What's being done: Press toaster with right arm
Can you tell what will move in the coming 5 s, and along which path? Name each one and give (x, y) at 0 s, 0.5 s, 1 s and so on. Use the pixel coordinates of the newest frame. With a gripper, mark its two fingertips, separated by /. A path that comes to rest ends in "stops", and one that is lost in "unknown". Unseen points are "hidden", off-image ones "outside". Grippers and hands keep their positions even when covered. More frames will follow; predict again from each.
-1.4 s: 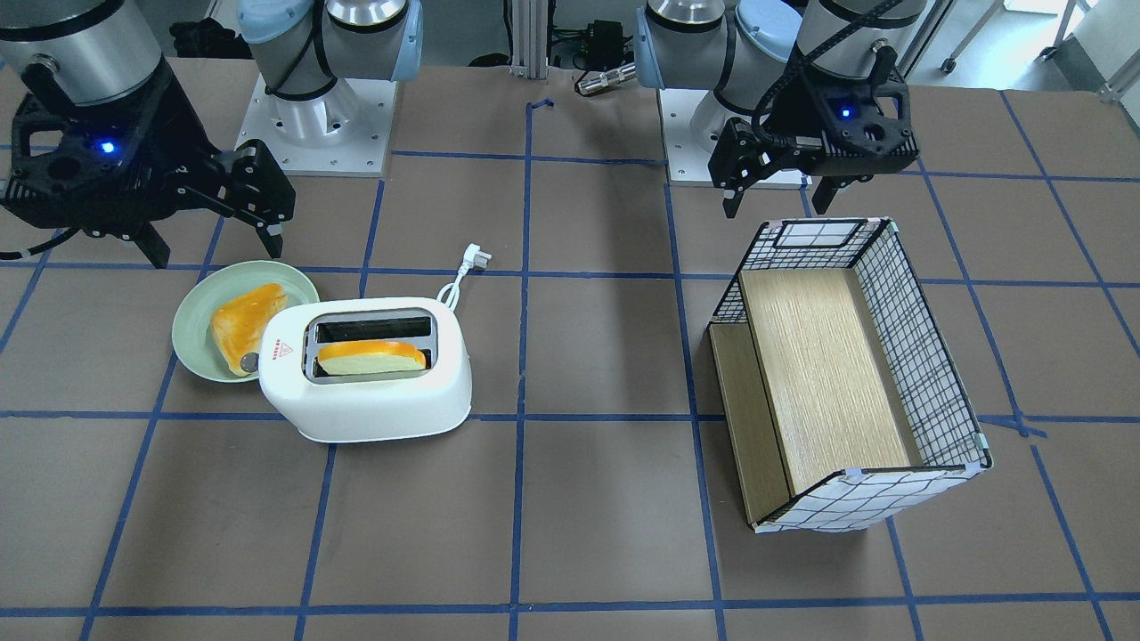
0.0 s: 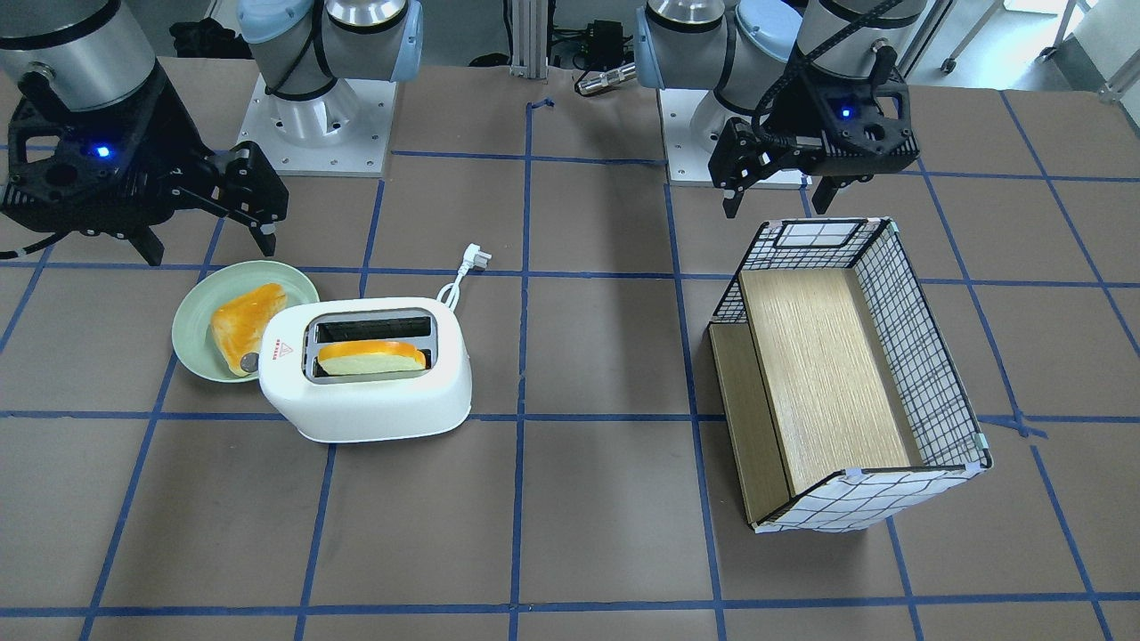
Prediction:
robot's right gripper: (268, 250)/(165, 258) (263, 244)/(161, 256) (203, 254)/(103, 268) (171, 273)/(146, 276) (188, 300)/(187, 300) (216, 336)/(215, 336) (227, 359)/(227, 359) (240, 362)/(240, 362) (242, 360)/(242, 360) (232, 356)/(231, 356) (241, 350)/(241, 350)

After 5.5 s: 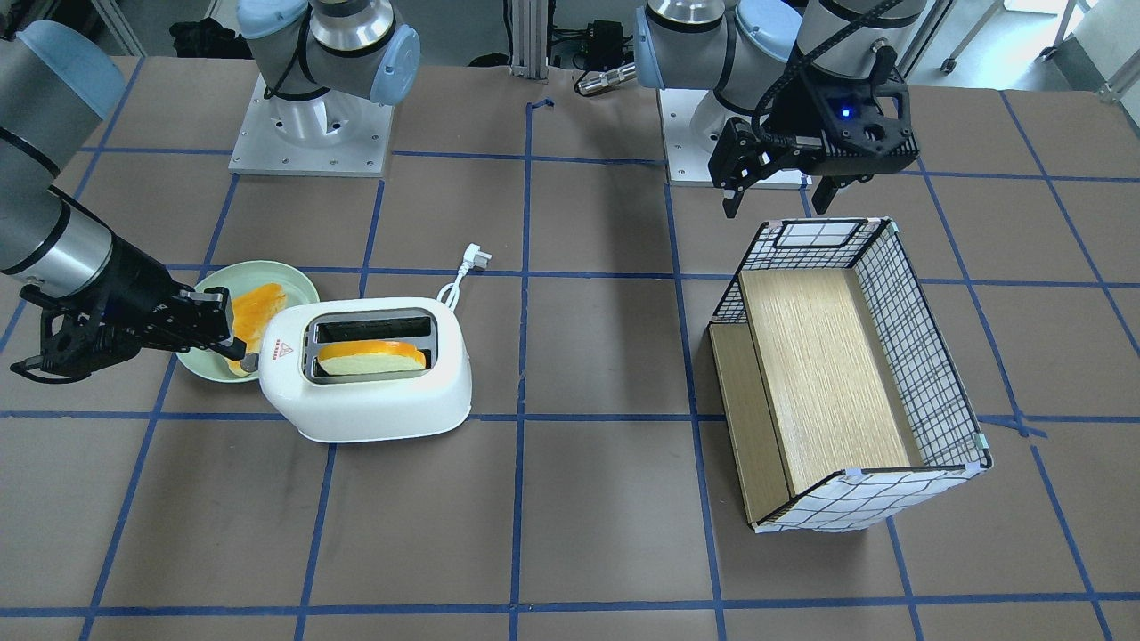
robot's right gripper: (242, 353)/(242, 353) (247, 363)/(247, 363) (252, 374)/(251, 374) (258, 376)/(258, 376) (263, 379)/(262, 379) (260, 381)/(260, 381) (237, 353)/(237, 353) (172, 263)/(172, 263) (197, 225)/(197, 225) (243, 219)/(243, 219) (241, 227)/(214, 222)

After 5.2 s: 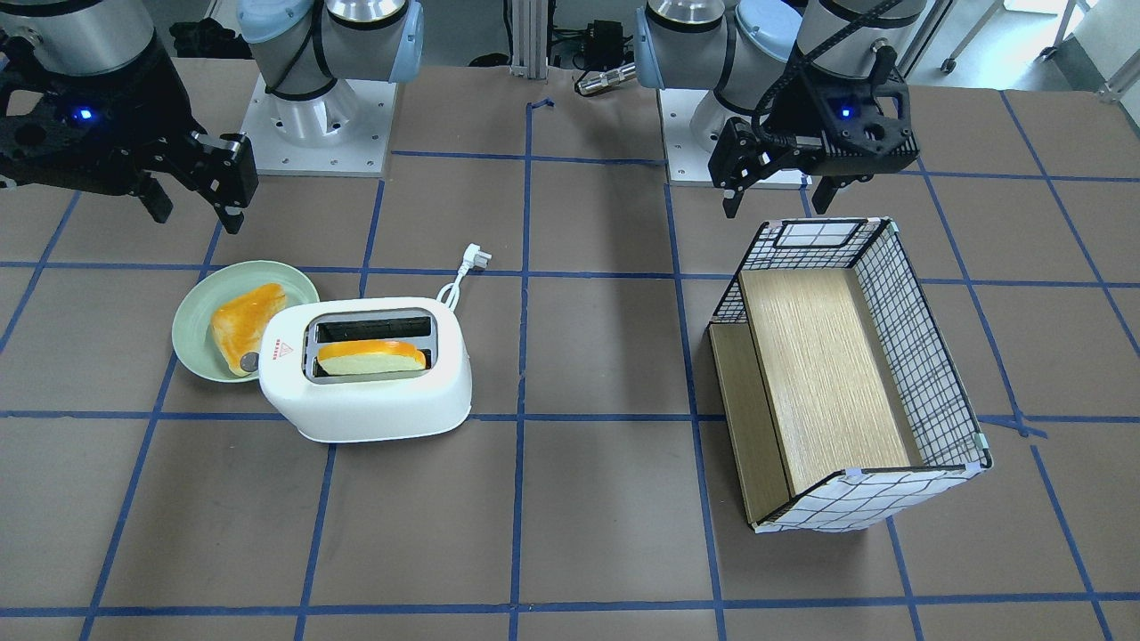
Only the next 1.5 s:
robot's right gripper: (234, 228)/(178, 219) (262, 230)/(161, 224) (291, 233)/(194, 232) (297, 233)/(201, 232)

